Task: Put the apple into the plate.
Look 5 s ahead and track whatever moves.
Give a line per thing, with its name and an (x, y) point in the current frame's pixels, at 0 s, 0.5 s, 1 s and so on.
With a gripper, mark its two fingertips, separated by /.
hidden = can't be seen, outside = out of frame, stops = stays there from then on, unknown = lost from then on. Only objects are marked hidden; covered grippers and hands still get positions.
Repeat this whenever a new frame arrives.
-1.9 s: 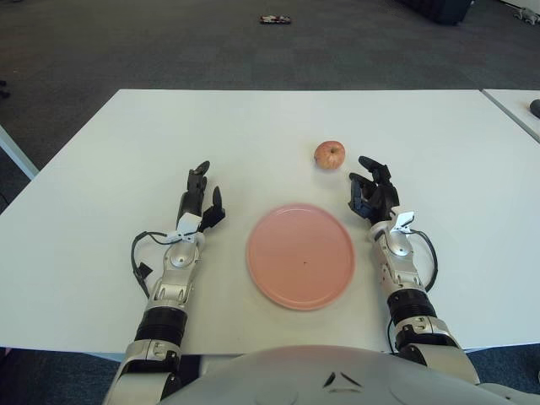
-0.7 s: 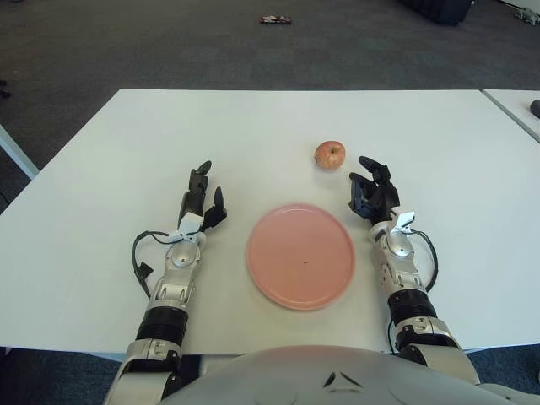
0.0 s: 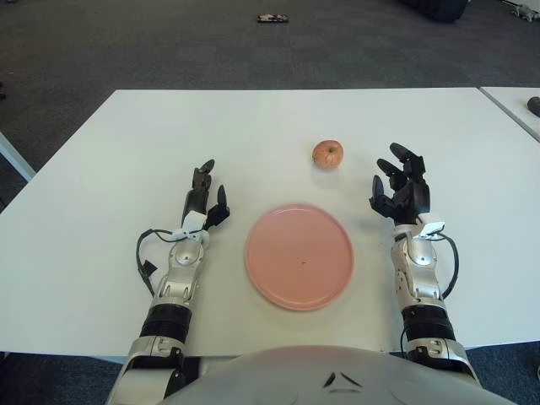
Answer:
right robot gripper: (376, 176)/(391, 145) (384, 106)/(435, 51) (356, 102)/(410, 29) (332, 106)/(374, 27) (319, 121)/(341, 52) (320, 139)/(329, 79) (321, 146)/(326, 90) (321, 147)/(326, 92) (321, 150)/(326, 96) (322, 157)/(324, 104) (323, 167)/(322, 115)

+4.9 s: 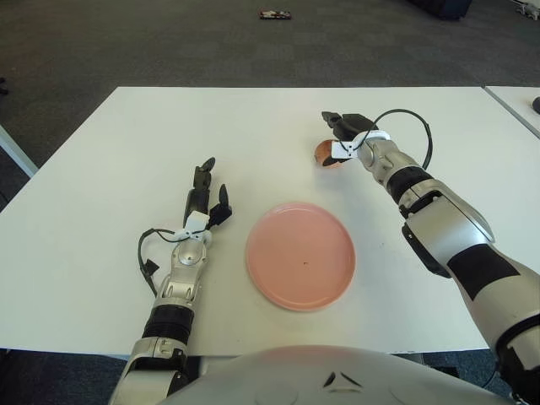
right robot gripper: (323, 165)/(322, 113) (323, 175)/(321, 125) (319, 177)/(317, 128) (318, 178)/(317, 129) (317, 177)/(318, 130) (317, 174)/(320, 129) (318, 171)/(322, 132) (320, 169)/(325, 140) stops

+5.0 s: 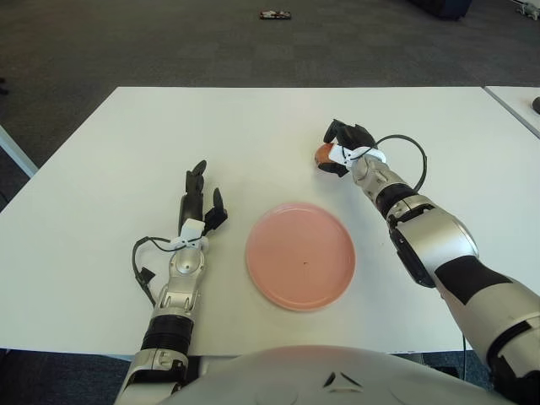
red-yellow apple: (330, 157) (325, 156) (321, 155) (316, 153) (310, 152) stops
right robot gripper: (319, 166)/(325, 142) (323, 142)/(332, 132) (322, 124)/(335, 118) (321, 113)/(336, 109) (321, 115)/(334, 108) (316, 134)/(326, 106) (312, 151)/(319, 106) (309, 161)/(315, 116) (307, 171)/(310, 125) (305, 178)/(308, 130) (305, 178)/(307, 130)

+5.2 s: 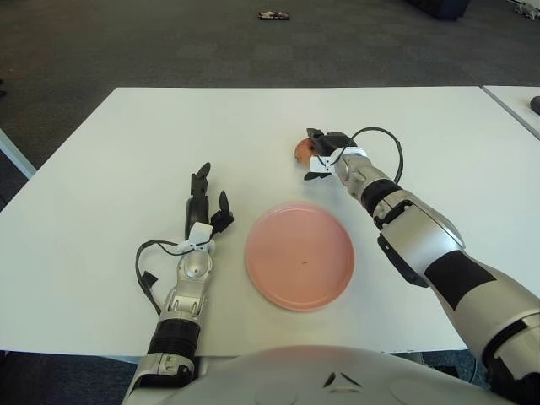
left robot gripper: (223, 192)/(209, 163) (224, 192)/(210, 164) (223, 194)/(209, 165) (222, 197)/(207, 166) (221, 199)/(205, 169) (220, 202)/(202, 171) (220, 202)/(202, 171) (221, 202)/(204, 172) (222, 202)/(205, 172) stops
right robot gripper: (305, 178)/(307, 130) (304, 176)/(307, 132) (303, 176)/(306, 133) (303, 176)/(304, 134) (304, 175)/(302, 136) (305, 174)/(300, 138) (314, 176)/(311, 136) (325, 173)/(324, 134) (329, 169)/(330, 131) (332, 172)/(332, 135) (336, 173)/(336, 136)

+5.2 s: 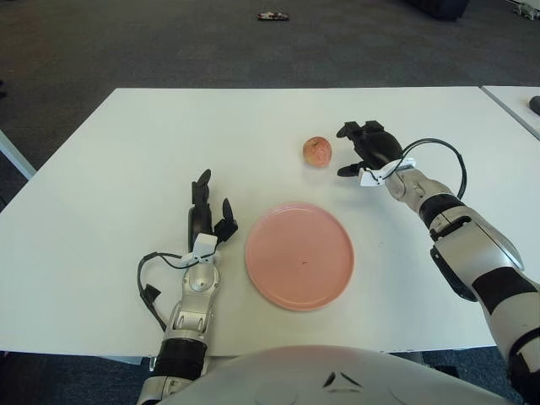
left robot gripper: (226, 199)/(209, 170) (227, 199)/(210, 170) (227, 199)/(210, 170) (228, 200)/(211, 170) (229, 201)/(211, 170) (228, 204)/(209, 173) (226, 208)/(207, 176) (224, 212)/(205, 180) (225, 213)/(205, 181) stops
right robot gripper: (338, 173)/(337, 136) (323, 166)/(325, 124) (309, 166)/(313, 119) (303, 169)/(306, 121) (303, 171)/(305, 123) (306, 171)/(308, 124) (310, 168)/(312, 124) (314, 166)/(317, 123) (311, 169)/(314, 126) (308, 171)/(310, 129) (306, 173)/(307, 131)

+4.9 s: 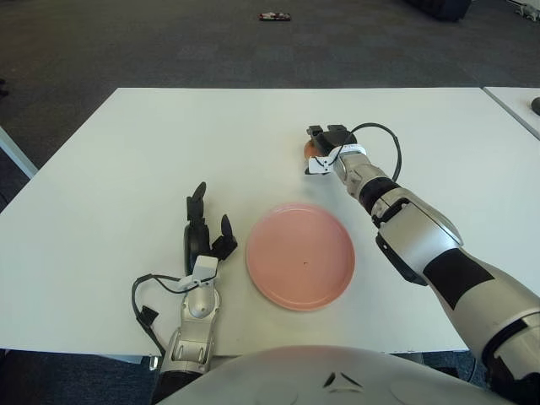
red-yellow apple: (318, 151) (319, 151) (321, 153) (324, 156) (328, 159) (329, 161) hidden hidden hidden (328, 164) (328, 163)
left robot gripper: (225, 215)/(204, 182) (226, 220)/(205, 186) (227, 225)/(205, 191) (228, 230)/(205, 194) (229, 235)/(206, 198) (229, 233)/(205, 198) (227, 229)/(203, 194) (224, 225)/(200, 191) (223, 221)/(199, 188) (223, 218)/(200, 186) (221, 217)/(200, 185)
right robot gripper: (305, 173)/(307, 131) (306, 174)/(308, 134) (307, 176)/(309, 138) (309, 179)/(312, 147) (311, 182)/(314, 156) (311, 181)/(314, 157) (312, 179)/(313, 158) (313, 178)/(311, 157) (312, 171)/(311, 152) (308, 154)/(311, 141) (306, 129)/(311, 115)

